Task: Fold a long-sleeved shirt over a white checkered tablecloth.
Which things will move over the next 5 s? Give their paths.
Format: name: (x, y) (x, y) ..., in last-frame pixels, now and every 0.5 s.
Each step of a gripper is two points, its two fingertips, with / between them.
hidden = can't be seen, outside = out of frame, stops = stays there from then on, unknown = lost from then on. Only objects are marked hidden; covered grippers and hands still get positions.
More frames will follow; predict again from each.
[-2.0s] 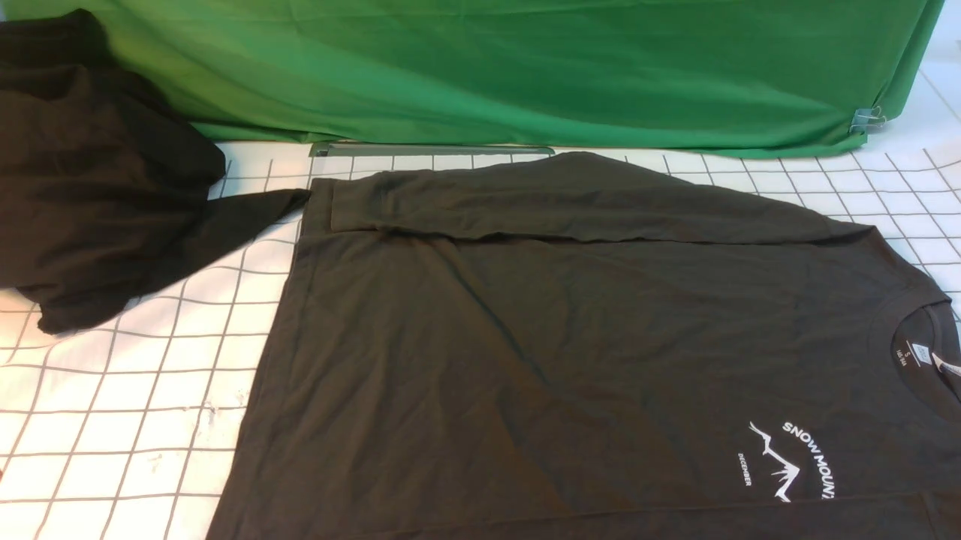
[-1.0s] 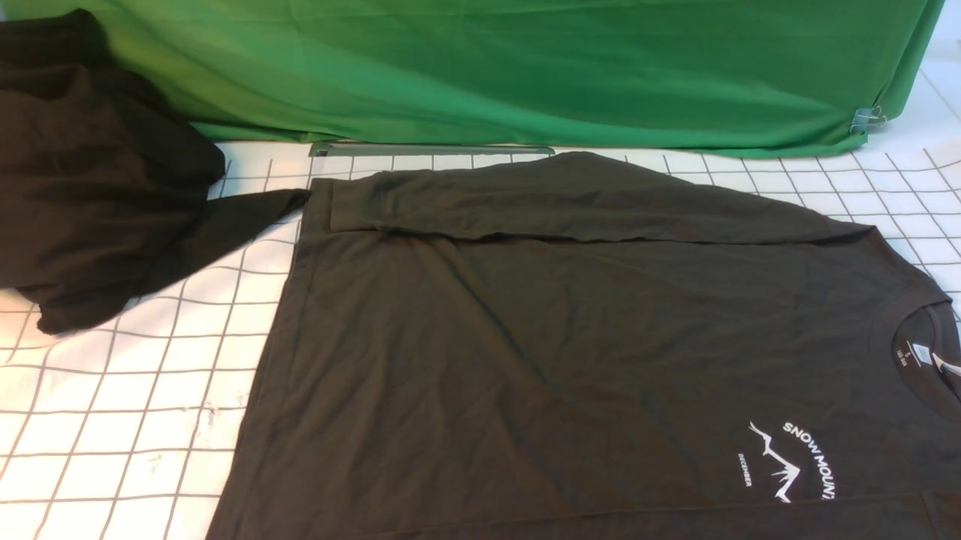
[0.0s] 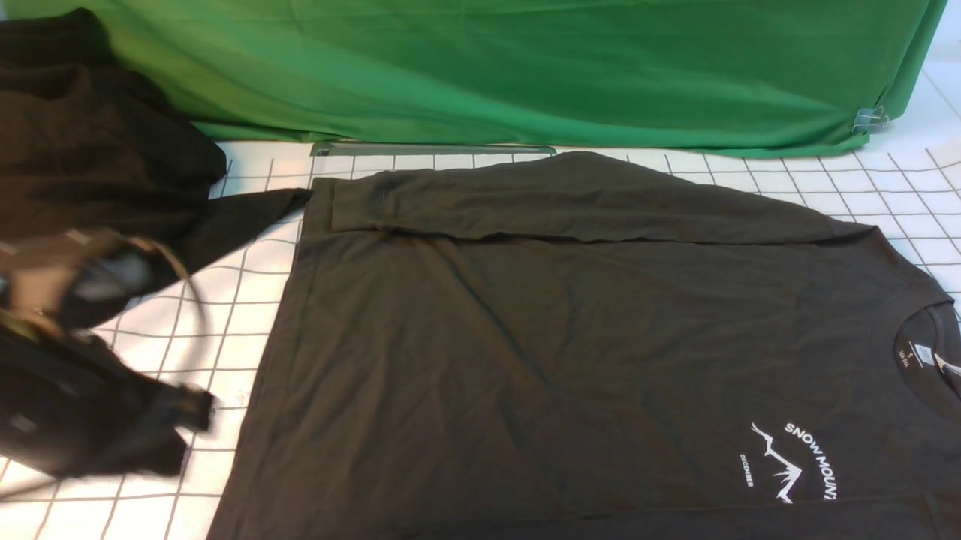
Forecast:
robot's left gripper: (177, 458)/(177, 458) outside outside outside (313, 206)/(316, 207) (319, 221)/(321, 222) (328, 257)/(330, 258) (334, 257)/(336, 257) (334, 276)/(336, 276) (337, 269)/(342, 271) (260, 218)/(313, 234)
robot's right gripper: outside (951, 391)/(951, 391) (869, 418)/(869, 418) (867, 405)/(869, 404) (862, 425)/(867, 423) (843, 526)/(869, 507) outside/(803, 532) outside outside outside outside

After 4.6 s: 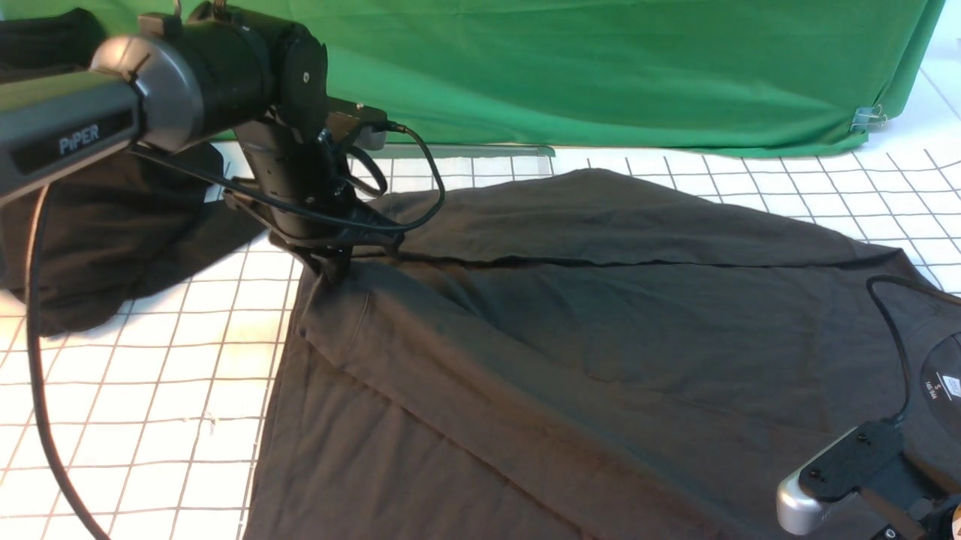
robot's left gripper: (325, 265)/(341, 270) (270, 197)/(321, 209) (327, 210)/(363, 207) (352, 237)/(363, 236) (358, 189)/(360, 189) (343, 136)/(345, 135) (272, 292)/(274, 292) (247, 416)/(250, 416) (241, 407)/(296, 408) (276, 433)/(280, 433) (279, 428)/(279, 428)
robot's right gripper: outside outside outside outside outside (799, 488)/(840, 470) (800, 486)/(841, 468) (791, 463)/(832, 447) (793, 245)/(815, 238) (631, 222)/(662, 211) (622, 239)/(632, 235)

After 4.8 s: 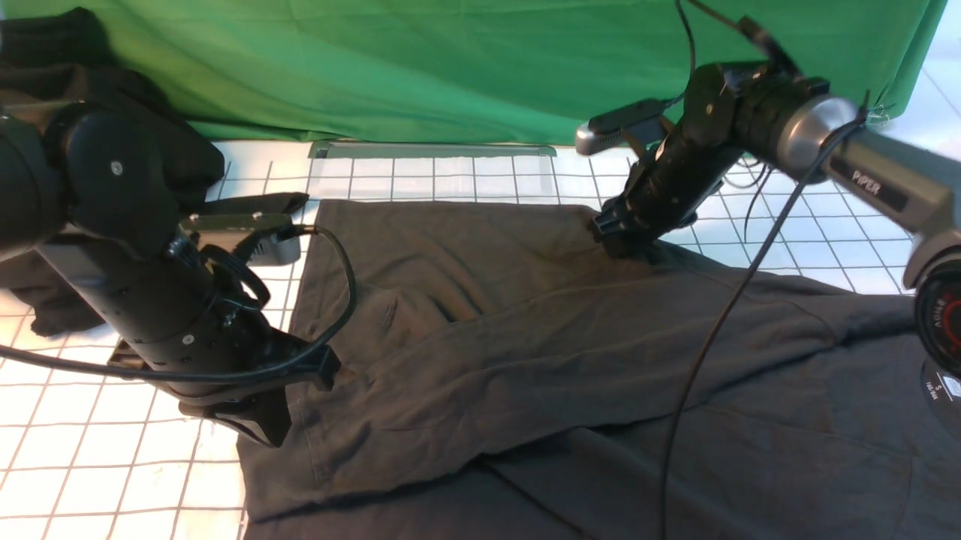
dark long-sleeved shirt: (607, 396) (608, 393) (609, 389) (610, 388) (610, 388) (610, 388) (605, 386) (593, 378) stops
robot's left gripper: (279, 428)/(279, 428) (279, 427)/(280, 427) (280, 427)/(280, 427) (263, 277)/(264, 277) (353, 153)/(377, 153) (364, 184)/(398, 186) (366, 174)/(368, 175) (318, 164)/(330, 167) (276, 53)/(297, 56) (206, 510)/(210, 511) outside
robot's right gripper: (610, 247)/(638, 237) (648, 205)/(649, 204) (684, 175)/(692, 172) (724, 162)/(729, 160) (787, 224)/(788, 223) (832, 210)/(833, 210) (832, 210)/(834, 209) (833, 211)/(834, 211) (842, 223)/(843, 222) (835, 368)/(836, 368) (759, 436)/(760, 435)

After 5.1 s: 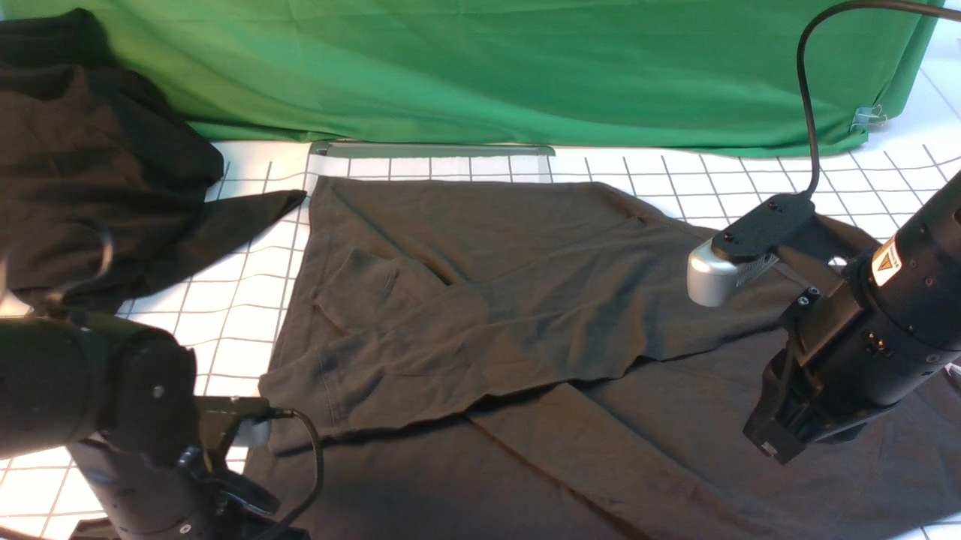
dark long-sleeved shirt: (590, 376) (589, 384) (587, 394) (586, 405) (584, 394) (578, 349) (569, 315) stops
robot's left gripper: outside outside outside outside (132, 506)/(137, 506) (204, 250)/(208, 250) (247, 216)/(249, 216) (249, 208)/(268, 204) (258, 169)/(269, 168) (345, 362)/(345, 362) (332, 391)/(332, 391)
robot's right gripper: (759, 436)/(760, 435) outside/(792, 527) outside outside (791, 526)/(793, 523) (741, 301)/(744, 300) (656, 221)/(658, 220) (634, 210)/(653, 199) (777, 159)/(779, 157) (881, 284)/(913, 285) (854, 321)/(876, 321)

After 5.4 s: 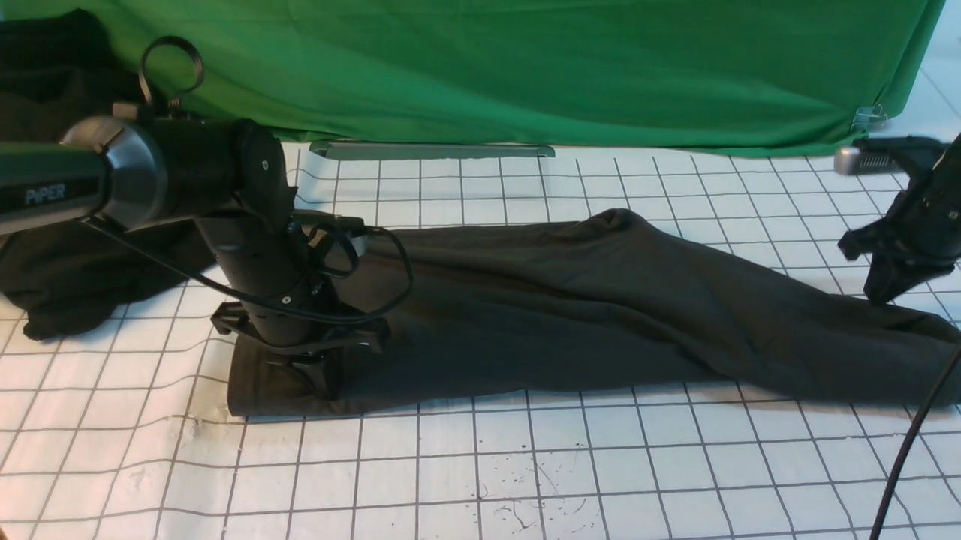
robot's left gripper: (331, 392)/(331, 392) (331, 392)/(331, 392) (331, 392)/(331, 392) (330, 393)/(331, 393) (330, 393)/(331, 393) (327, 394)/(327, 394) (328, 394)/(328, 394) (328, 394)/(328, 394) (303, 357)/(304, 357) (314, 350)/(314, 350) (311, 355)/(312, 355)
robot's right gripper: (875, 294)/(875, 294) (835, 315)/(867, 312) (841, 325)/(843, 325) (872, 274)/(873, 274) (875, 250)/(894, 247) outside (941, 374)/outside outside outside (634, 210)/(663, 202) (637, 233)/(638, 233)

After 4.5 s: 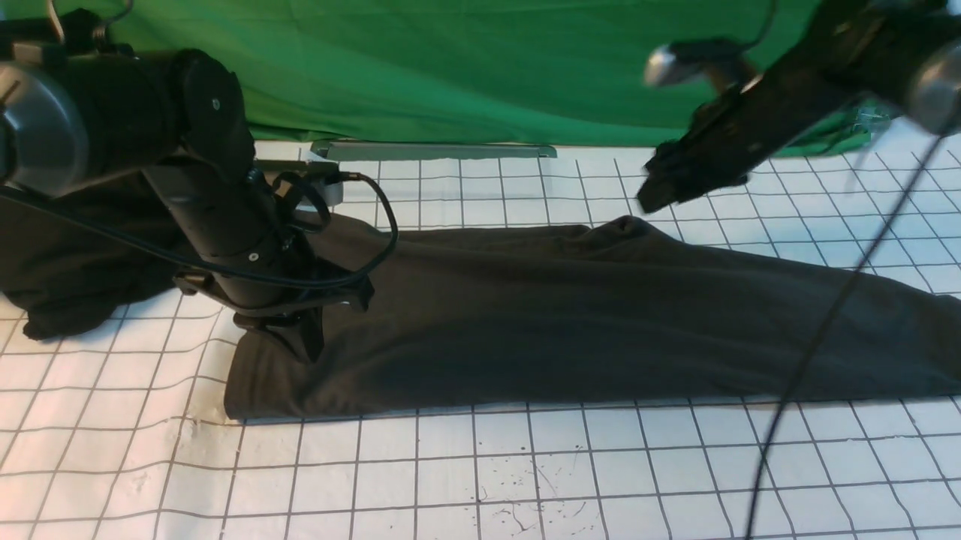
dark long-sleeved shirt: (580, 318) (580, 318) (580, 318) (580, 318) (579, 316) (578, 315) (578, 315) (578, 315) (578, 314) (543, 312) (490, 310)
robot's left gripper: (314, 349)/(314, 350) (311, 355)/(312, 355) (314, 350)/(314, 350) (315, 348)/(316, 348) (315, 346)/(316, 346) (315, 335)/(316, 335) (310, 339)/(310, 339) (285, 401)/(286, 401) (285, 402)/(285, 402) (270, 374)/(271, 374) (238, 283)/(239, 283)
robot's right gripper: (643, 202)/(672, 196) (635, 236)/(636, 236) (611, 240)/(630, 227) (601, 258)/(606, 253) (616, 202)/(616, 201) (690, 181)/(706, 171) outside (923, 320)/outside (940, 345)/(946, 346) (918, 211)/(920, 211) (569, 212)/(571, 212)

